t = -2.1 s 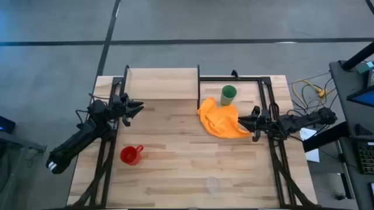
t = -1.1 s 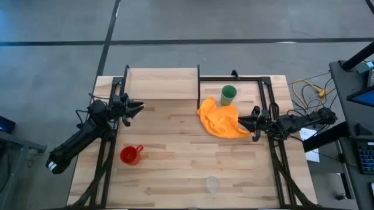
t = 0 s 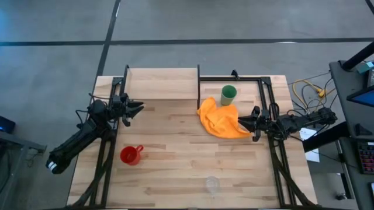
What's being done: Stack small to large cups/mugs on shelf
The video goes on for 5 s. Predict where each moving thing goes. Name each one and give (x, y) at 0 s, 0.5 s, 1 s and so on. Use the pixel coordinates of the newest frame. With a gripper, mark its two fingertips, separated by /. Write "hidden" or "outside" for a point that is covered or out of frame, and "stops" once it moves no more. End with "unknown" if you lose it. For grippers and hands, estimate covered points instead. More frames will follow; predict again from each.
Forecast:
robot's left gripper: (143, 104)/(144, 107) (137, 98)/(136, 102) (128, 86)/(128, 90) (135, 70)/(135, 75) (135, 73)/(134, 78) (134, 68)/(134, 73) (134, 63)/(133, 69) (130, 55)/(131, 61) stops
robot's right gripper: (237, 120)/(238, 118) (247, 108)/(247, 106) (245, 100)/(246, 97) (235, 101)/(236, 98) (228, 104)/(230, 101) (236, 94)/(238, 91) (232, 93)/(233, 90) (230, 94)/(231, 91) (232, 98)/(232, 96) (228, 98)/(228, 96) (227, 98)/(227, 98)

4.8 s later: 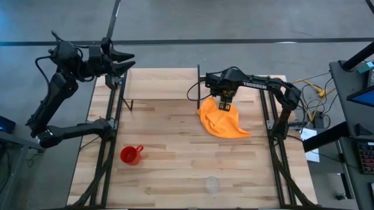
green cup: (226, 94) (220, 91) (203, 87) (188, 82) (183, 78) (181, 76) (182, 77) (184, 78) (185, 78) stops
robot's left gripper: (133, 55)/(133, 60) (132, 55)/(132, 60) (137, 56)/(137, 60) (153, 61)/(154, 64) (165, 69)/(166, 71) (170, 72)/(170, 72) (176, 76)/(176, 76) (177, 77)/(177, 77) (178, 77)/(178, 77) (178, 78)/(178, 78) (176, 73)/(176, 73)
robot's right gripper: (227, 99)/(227, 97) (220, 96)/(220, 96) (202, 89)/(202, 89) (195, 88)/(195, 88) (192, 85)/(192, 85) (187, 82)/(187, 82) (185, 82)/(185, 82) (183, 81)/(183, 81) (182, 79)/(182, 79) (183, 79)/(183, 79) (186, 79)/(186, 79)

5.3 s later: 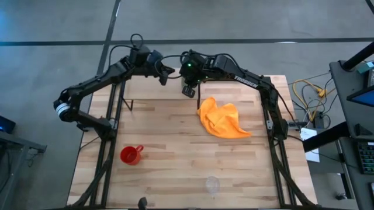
robot's left gripper: (173, 69)/(173, 69) (166, 63)/(166, 63) (162, 61)/(162, 61) (159, 63)/(159, 63) (149, 69)/(149, 69) (144, 78)/(144, 78) (134, 103)/(134, 103) (122, 121)/(122, 121) (130, 117)/(130, 117) (139, 131)/(139, 131) (132, 145)/(132, 145)
robot's right gripper: (186, 81)/(186, 81) (183, 83)/(184, 82) (180, 82)/(181, 80) (180, 86)/(180, 84) (181, 105)/(182, 103) (187, 126)/(188, 123) (191, 136)/(192, 134) (189, 136)/(190, 134) stops

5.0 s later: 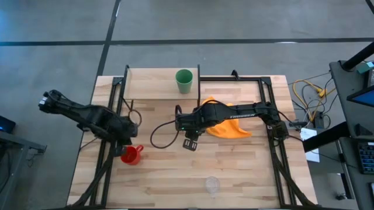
red mug: (131, 155) (131, 155) (131, 155) (131, 155) (131, 155) (133, 149) (134, 140) (147, 107) (156, 86) stops
robot's left gripper: (132, 145)/(132, 145) (132, 147)/(132, 147) (132, 149)/(132, 150) (137, 148)/(137, 151) (135, 145)/(135, 148) (133, 146)/(134, 147) (133, 135)/(133, 135) (142, 95)/(142, 95) (150, 78)/(150, 78) (153, 77)/(153, 77) (151, 75)/(151, 76)
robot's right gripper: (188, 135)/(189, 133) (188, 135)/(189, 133) (188, 135)/(189, 133) (188, 135)/(189, 133) (188, 135)/(188, 133) (187, 135)/(188, 133) (187, 134)/(187, 132) (180, 134)/(181, 131) stops

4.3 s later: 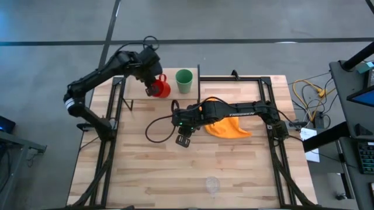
robot's left gripper: (155, 80)/(155, 80) (151, 75)/(151, 75) (154, 72)/(155, 74) (154, 69)/(155, 72) (148, 68)/(149, 70) (139, 66)/(141, 68) (138, 67)/(140, 70) (137, 70)/(138, 72) stops
robot's right gripper: (180, 132)/(181, 129) (180, 132)/(181, 129) (180, 132)/(181, 129) (182, 132)/(183, 129) (204, 154)/(205, 152) (208, 175)/(210, 172) (200, 183)/(202, 182) (199, 182)/(202, 181) (207, 185)/(210, 184) (217, 181)/(219, 180) (218, 180)/(221, 179)

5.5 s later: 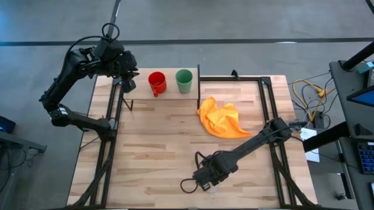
clear plastic cup: (212, 185) (206, 181) (188, 139) (171, 105) (156, 77) (155, 63) (156, 58) (157, 55) (158, 55) (157, 58) (156, 59)
robot's left gripper: (137, 70)/(138, 73) (137, 70)/(138, 73) (136, 76)/(138, 78) (137, 87)/(137, 89) (133, 78)/(134, 81) (143, 76)/(143, 79) (146, 69)/(147, 72) (151, 69)/(152, 72) (151, 69)/(152, 73) (154, 68)/(155, 71) (153, 68)/(153, 68)
robot's right gripper: (216, 181)/(218, 180) (211, 174)/(211, 174) (199, 137)/(199, 137) (183, 108)/(183, 108) (167, 78)/(167, 78) (166, 67)/(166, 67) (169, 59)/(169, 59) (169, 58)/(169, 58) (170, 57)/(170, 57) (168, 59)/(168, 59) (168, 59)/(168, 59)

